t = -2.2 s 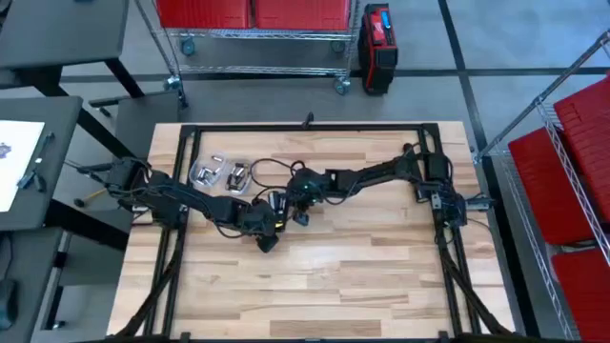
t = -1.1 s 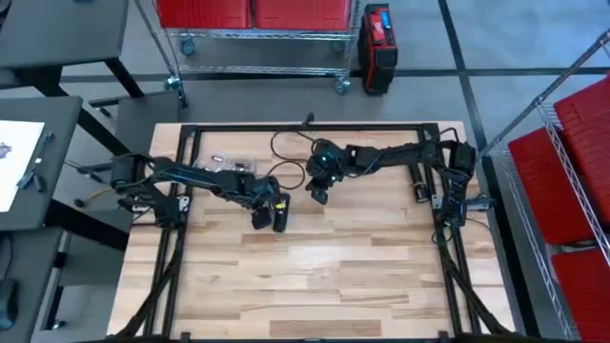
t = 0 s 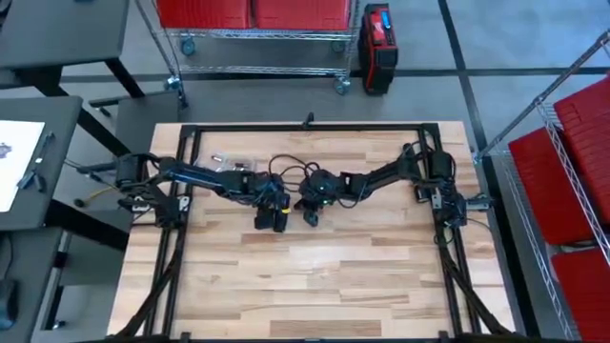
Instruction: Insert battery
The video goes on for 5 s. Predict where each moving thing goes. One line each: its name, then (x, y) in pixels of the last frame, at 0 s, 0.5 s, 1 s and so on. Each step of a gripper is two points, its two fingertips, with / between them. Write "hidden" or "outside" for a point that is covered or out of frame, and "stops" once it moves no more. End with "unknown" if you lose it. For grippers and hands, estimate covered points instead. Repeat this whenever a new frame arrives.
right gripper: (293, 208)/(293, 205) (292, 209)/(292, 206) (293, 209)/(293, 206) (293, 204)/(293, 201) (293, 199)/(293, 196) (293, 194)/(293, 191) (292, 197)/(292, 193) (302, 187)/(302, 184) (313, 175)/(315, 168) (324, 163)/(328, 151) (330, 155)/(336, 143)

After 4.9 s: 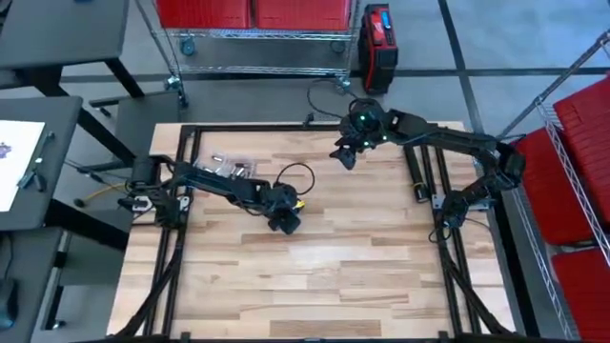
black remote control: (286, 216) (289, 218) (290, 222) (291, 222) (291, 222) (323, 205) (355, 189) (375, 179) (379, 178) (382, 176) (384, 176)
left gripper: (290, 215)/(288, 212) (292, 205)/(290, 201) (289, 207)/(288, 203) (282, 233)/(280, 230) (235, 244)/(235, 240) (228, 247)/(228, 244) (224, 249)/(224, 245) (226, 246)/(226, 242) (229, 239)/(229, 235) (233, 232)/(232, 228) (235, 229)/(234, 225)
right gripper: (329, 155)/(335, 144) (335, 152)/(340, 138) (336, 181)/(337, 167) (313, 225)/(310, 211) (294, 228)/(294, 215) (322, 211)/(318, 200) (353, 195)/(349, 185) (373, 185)/(372, 177) (370, 184)/(369, 177) (366, 183)/(366, 178) (371, 188)/(371, 184)

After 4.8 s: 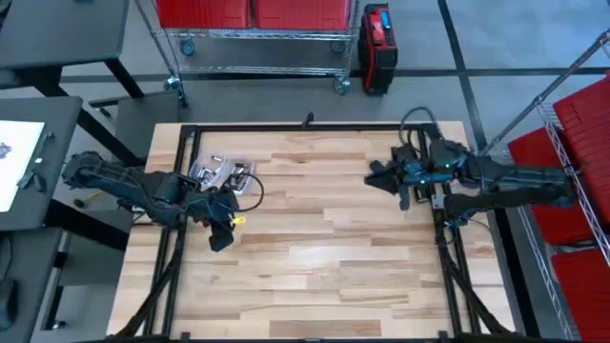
left gripper: (234, 228)/(234, 224) (235, 231)/(234, 227) (239, 232)/(238, 230) (242, 235)/(241, 232) (244, 232)/(245, 223) (239, 231)/(243, 220) (238, 227)/(241, 216) stops
right gripper: (364, 182)/(364, 178) (381, 197)/(380, 192) (382, 190)/(382, 186) (384, 196)/(384, 191) stops

